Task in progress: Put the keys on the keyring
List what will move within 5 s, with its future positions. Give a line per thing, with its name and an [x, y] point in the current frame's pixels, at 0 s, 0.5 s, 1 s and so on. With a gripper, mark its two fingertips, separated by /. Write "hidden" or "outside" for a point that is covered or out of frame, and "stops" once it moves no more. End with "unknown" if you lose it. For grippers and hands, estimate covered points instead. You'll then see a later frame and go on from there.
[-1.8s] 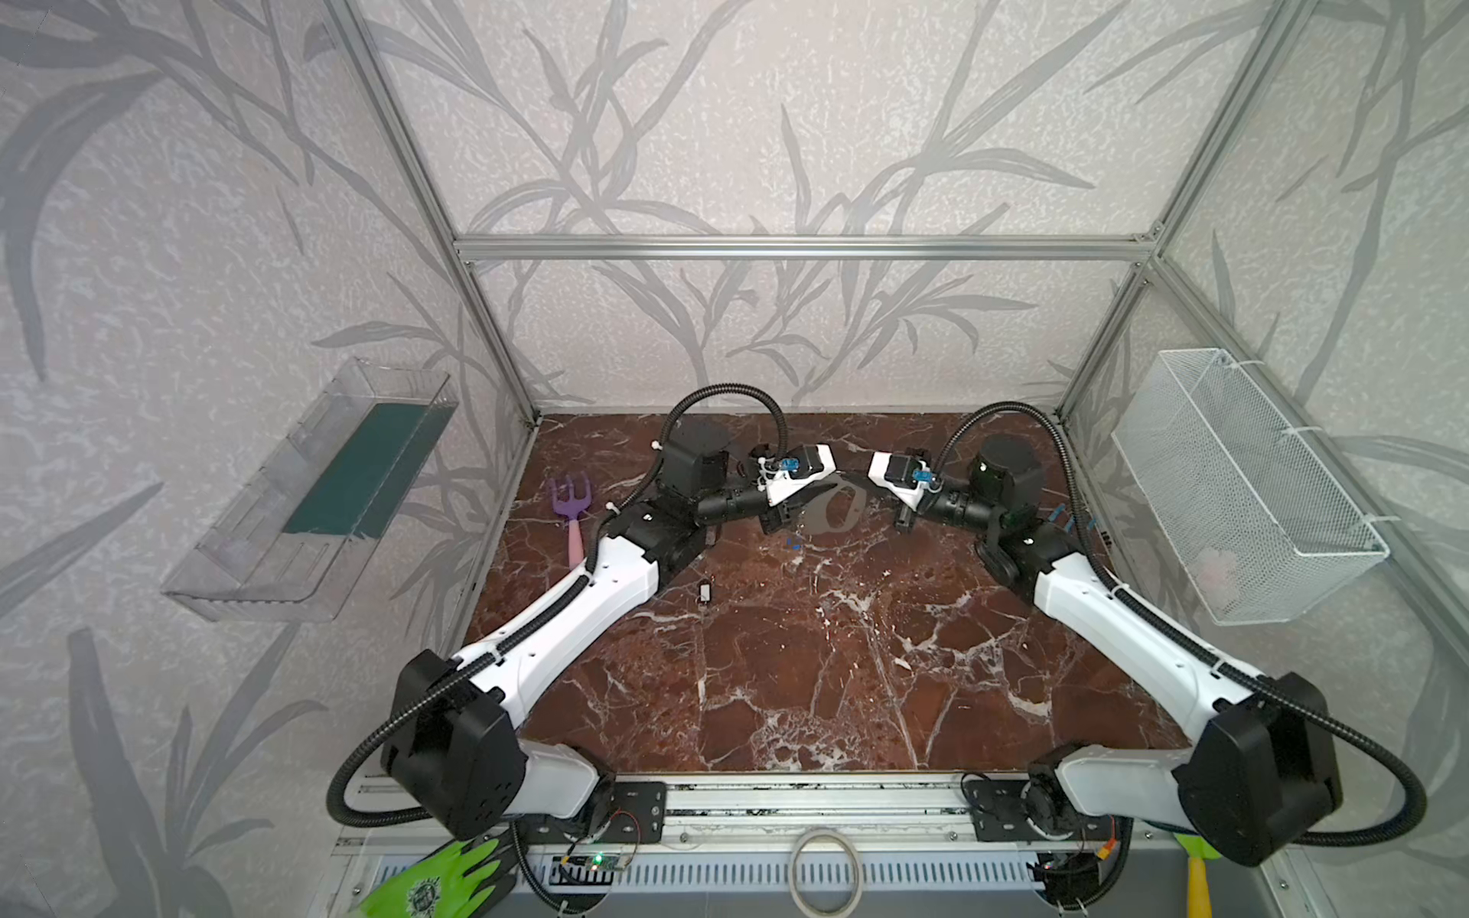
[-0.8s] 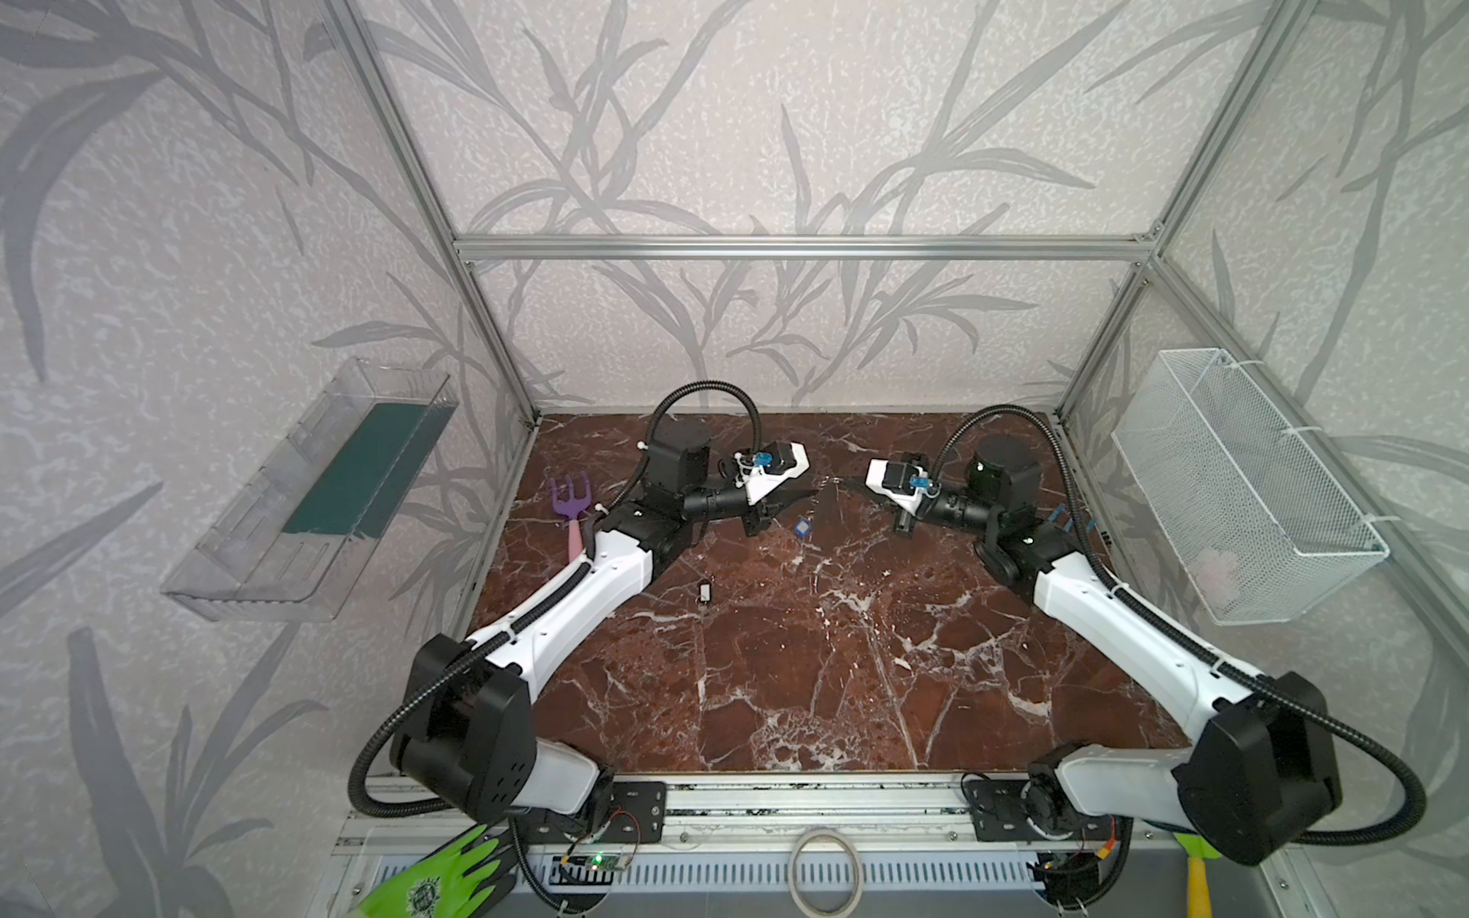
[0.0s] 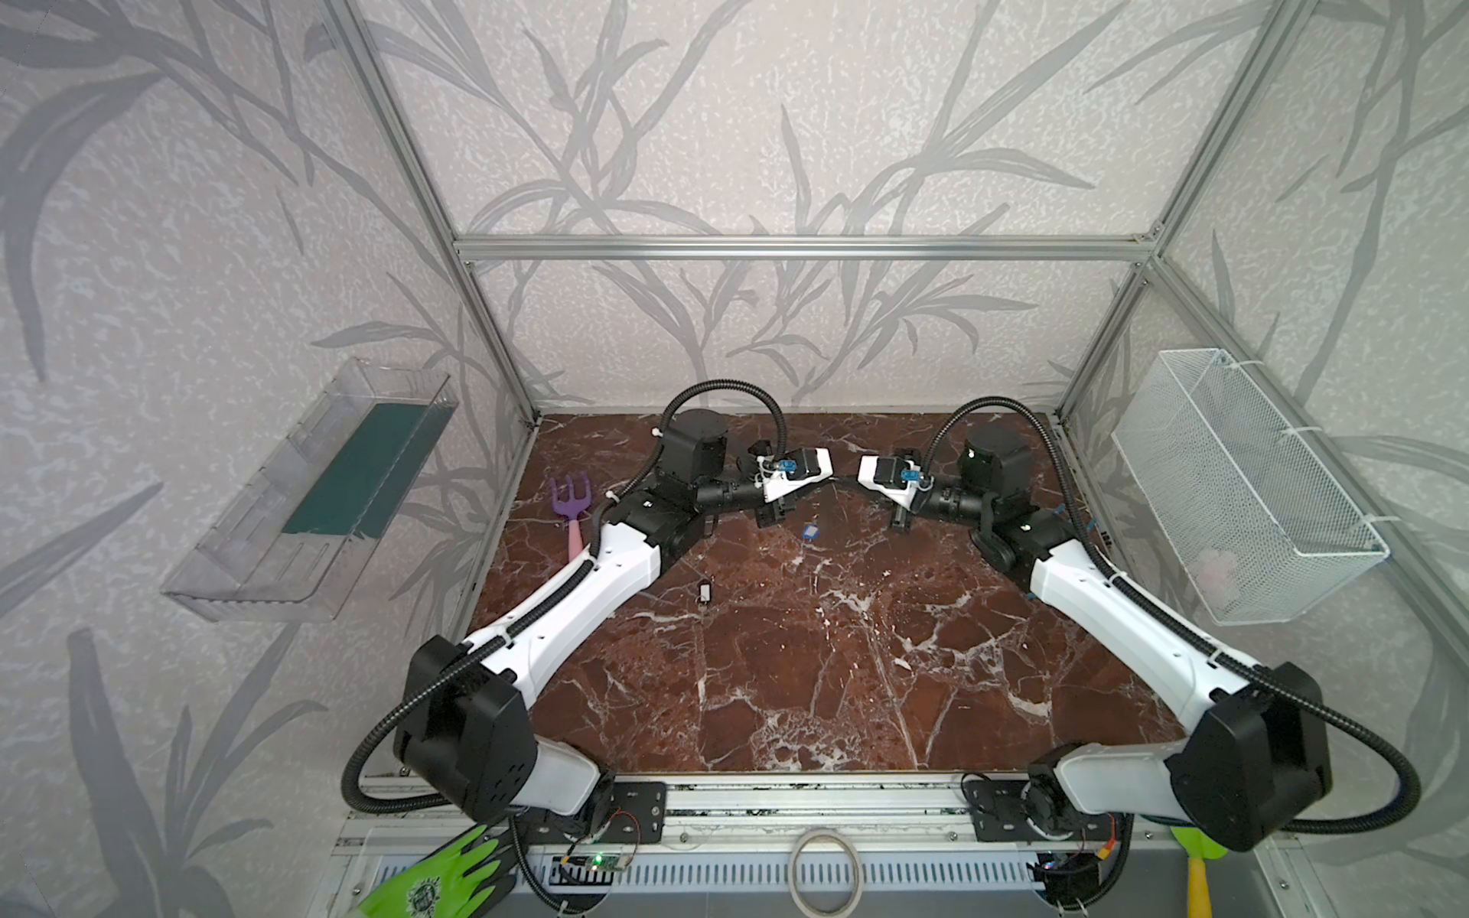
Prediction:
metal keyring: [833, 482] [835, 487] [838, 498] [788, 496] [738, 493] [695, 492] [681, 496] stops
key with blue tag: [813, 523] [817, 530] [831, 535] hidden hidden hidden hidden [671, 521] [672, 506] [670, 505] [672, 522]
left gripper: [831, 480]/[831, 484] [831, 484]/[831, 489] [833, 493]/[833, 498] [784, 491]/[786, 496] [735, 489]/[738, 493] [693, 487]/[697, 492] [679, 491]/[683, 496] stops
right gripper: [840, 477]/[840, 482] [842, 482]/[842, 487] [842, 493]/[842, 500] [814, 527]/[814, 536] [787, 561]/[785, 571] [758, 587]/[756, 599] [728, 586]/[727, 601] [706, 586]/[707, 601] [699, 589]/[704, 602] stops

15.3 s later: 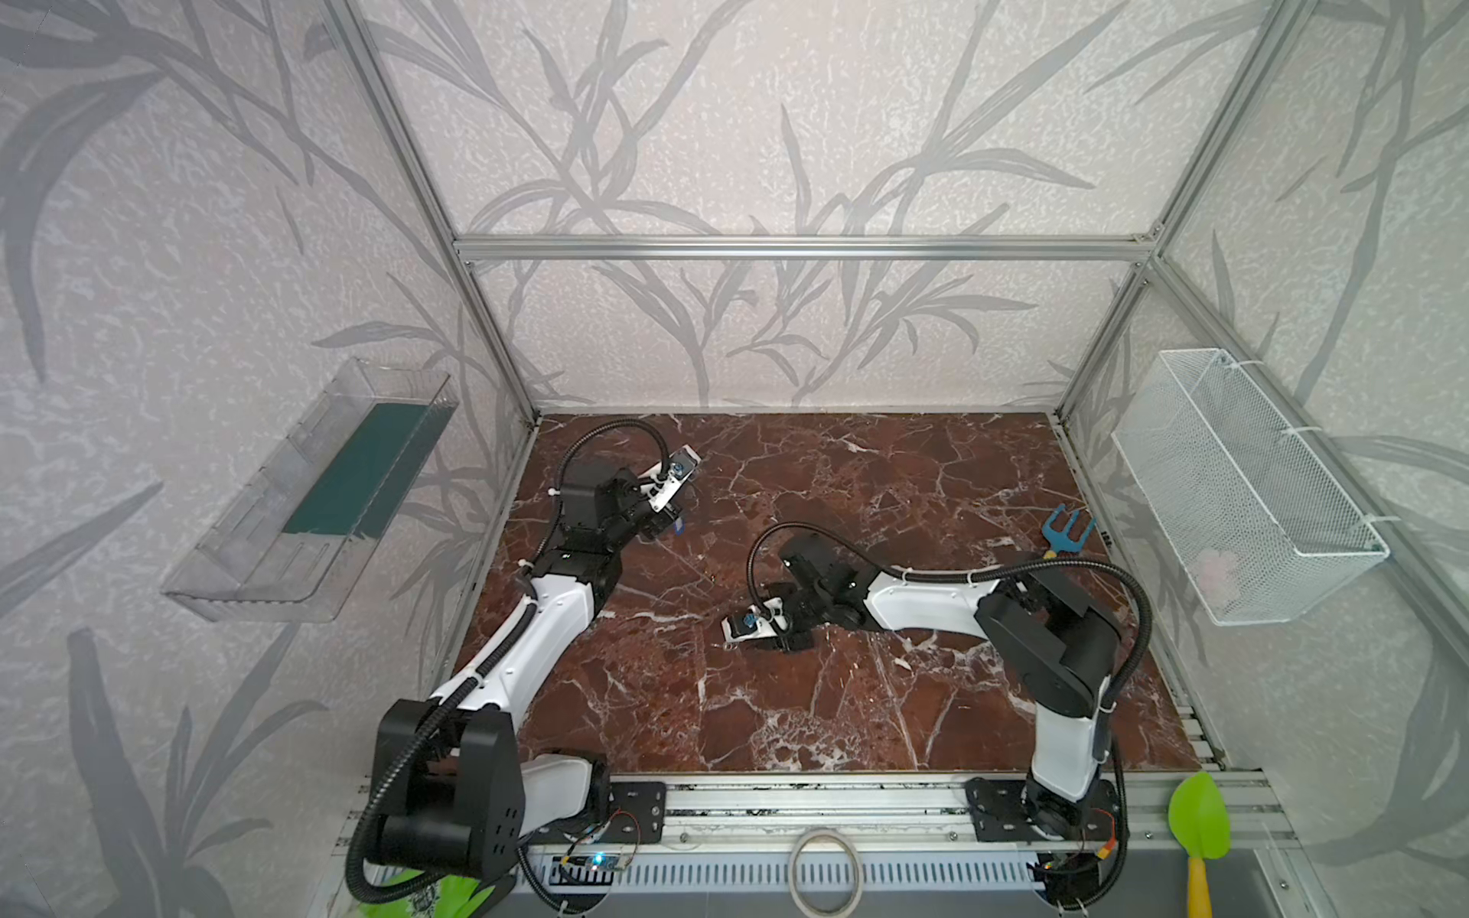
metal keyring: [679, 505] [679, 505] [679, 505] [679, 505] [686, 505] [715, 504] [763, 504] [795, 506] [804, 507] stops
key with blue tag: [677, 521] [677, 521] [677, 521] [677, 521] [682, 521] [712, 525] [767, 532] [801, 537] stops
key with black tag: [730, 629] [730, 629] [730, 629] [730, 628] [733, 607] [766, 558] [804, 525] [810, 518] stops
left gripper: [677, 500]/[682, 505] [677, 500]/[682, 505] [677, 500]/[682, 505] [677, 500]/[682, 505] [683, 500]/[688, 505] [711, 499]/[715, 504] [757, 499]/[759, 504] [788, 501]/[790, 506] [798, 503]/[799, 507] stops
right gripper: [737, 627]/[741, 640] [732, 624]/[739, 637] [732, 624]/[738, 635] [731, 624]/[735, 631] [734, 600]/[736, 604] [768, 545]/[769, 549] [805, 511]/[805, 515] [811, 506]/[811, 510] stops

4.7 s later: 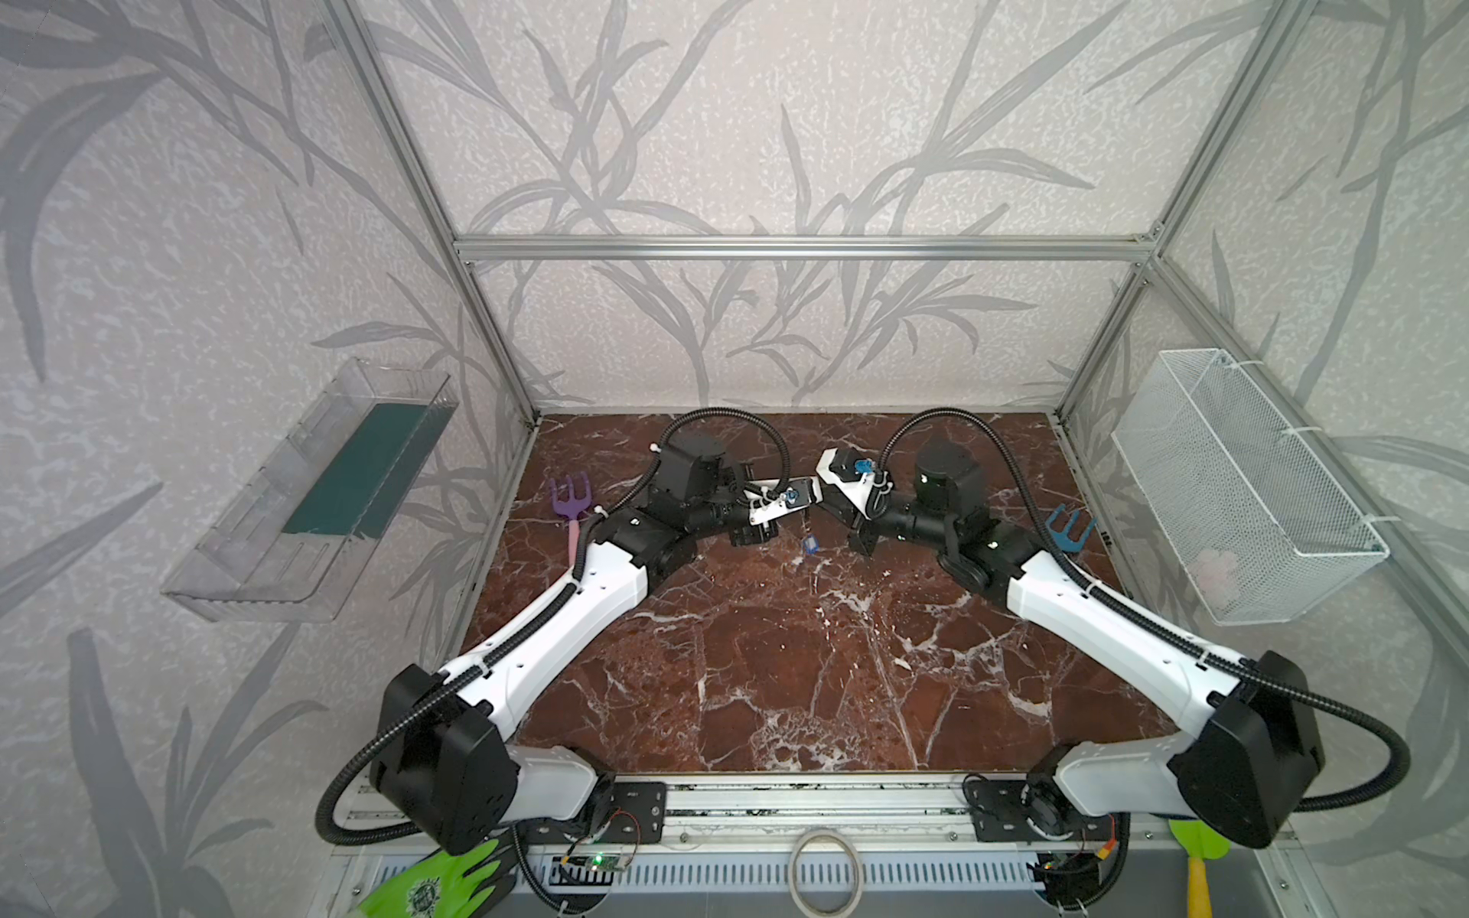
metal keyring: [810, 507] [810, 507] [813, 505] [817, 497] [819, 492] [819, 492] [821, 495] [827, 503] [833, 512] [839, 497] [838, 486]
key with blue tag: [810, 539] [783, 544] [790, 539] [793, 535] [810, 532] [813, 516] [810, 527] [822, 548] [833, 569] hidden hidden
left gripper: [806, 503]/[806, 507] [806, 505]/[806, 509] [808, 503]/[808, 507] [812, 494]/[812, 498] [815, 488]/[815, 492] [815, 487]/[815, 492] [816, 493]/[816, 497] [822, 500]/[822, 504] [829, 507]/[829, 512] [834, 493]/[834, 497] [835, 481]/[835, 486]
right gripper: [817, 498]/[817, 503] [819, 496]/[819, 500] [822, 496]/[822, 500] [829, 497]/[831, 506] [827, 491]/[832, 505] [824, 485]/[829, 498] [827, 490]/[829, 499] [830, 498]/[832, 506] [833, 505]/[835, 512] [846, 510]/[846, 517] [844, 490]/[844, 497]

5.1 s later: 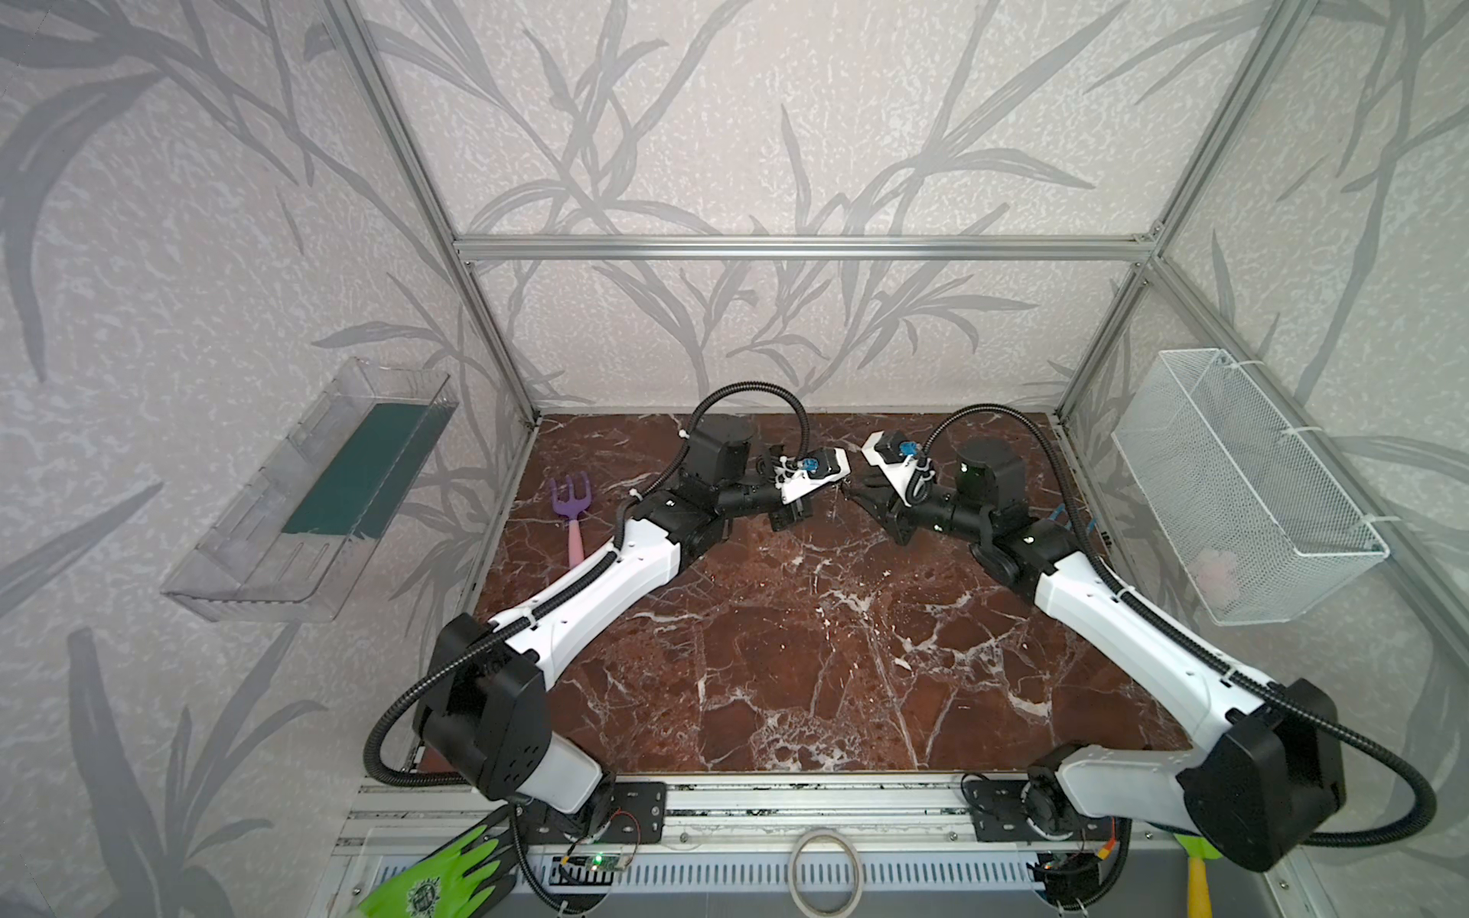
key with blue tag: hidden hidden hidden [816, 504] [823, 513] [828, 520] [823, 526] [822, 532] [835, 542] [838, 553] [826, 549]

